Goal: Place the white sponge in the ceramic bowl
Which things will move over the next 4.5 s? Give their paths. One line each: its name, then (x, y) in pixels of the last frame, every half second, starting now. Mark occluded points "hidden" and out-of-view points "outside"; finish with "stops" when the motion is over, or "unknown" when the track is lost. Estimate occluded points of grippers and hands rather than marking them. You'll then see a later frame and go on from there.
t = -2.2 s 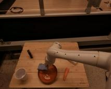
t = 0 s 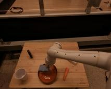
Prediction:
blue-gray sponge: (44, 68) (46, 70) (49, 73) stops

